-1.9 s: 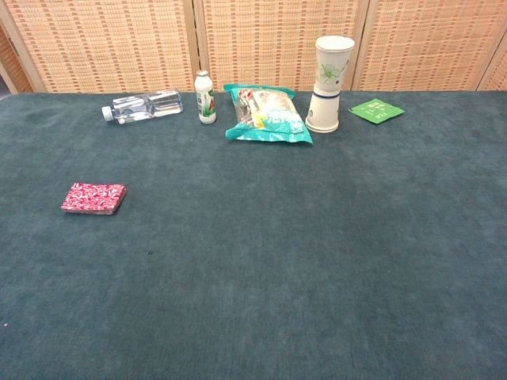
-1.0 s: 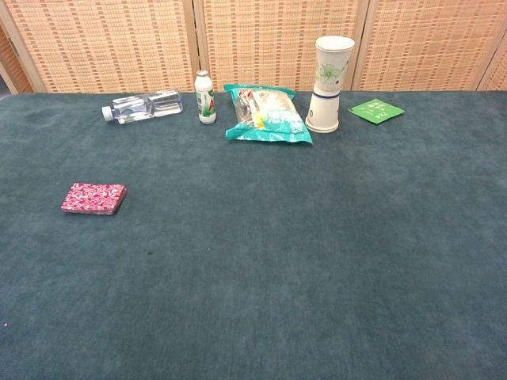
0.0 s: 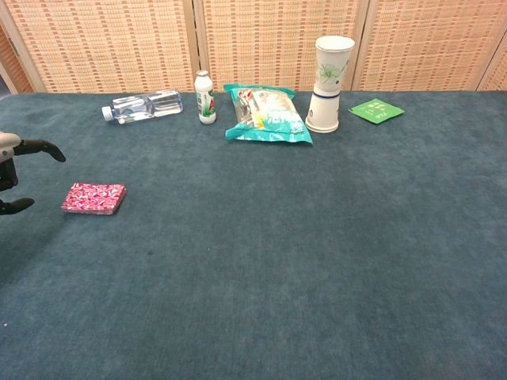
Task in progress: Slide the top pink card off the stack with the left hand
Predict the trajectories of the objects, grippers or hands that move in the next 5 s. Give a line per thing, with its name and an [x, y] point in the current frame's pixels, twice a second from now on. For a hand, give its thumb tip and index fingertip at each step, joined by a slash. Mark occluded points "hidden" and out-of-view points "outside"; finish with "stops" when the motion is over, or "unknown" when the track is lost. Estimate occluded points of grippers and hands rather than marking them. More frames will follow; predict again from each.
pink patterned card: [94, 196] [94, 196] [95, 195] [96, 195] [96, 195] [97, 197] [91, 193] [34, 197] [6, 214] [5, 227] [5, 227]
left robot hand: [32, 201]/[63, 160] [60, 207]/[83, 172] [72, 209]/[88, 176] [76, 210]/[88, 178] [82, 213]/[95, 181] [90, 212]/[101, 185] [83, 209]/[94, 180] [21, 215]/[38, 183] outside outside [38, 215]/[61, 170]

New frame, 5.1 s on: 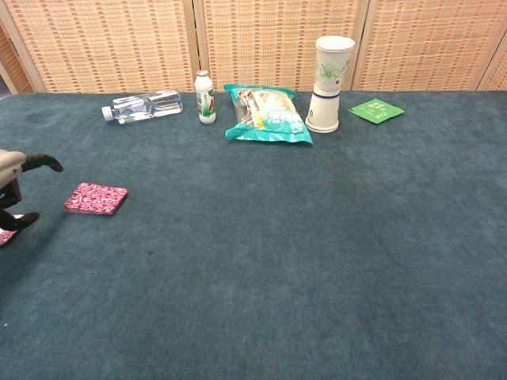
pink patterned card: [96, 198] [96, 198] [96, 198] [96, 198] [97, 196] [97, 196] [97, 196] [76, 198] [1, 203] hidden hidden
left robot hand: [38, 215]/[61, 170] [80, 215]/[100, 177] [94, 217]/[112, 180] [93, 214]/[112, 183] [92, 211]/[109, 182] [90, 213]/[108, 185] [91, 212]/[107, 187] [71, 213]/[89, 187] outside outside outside

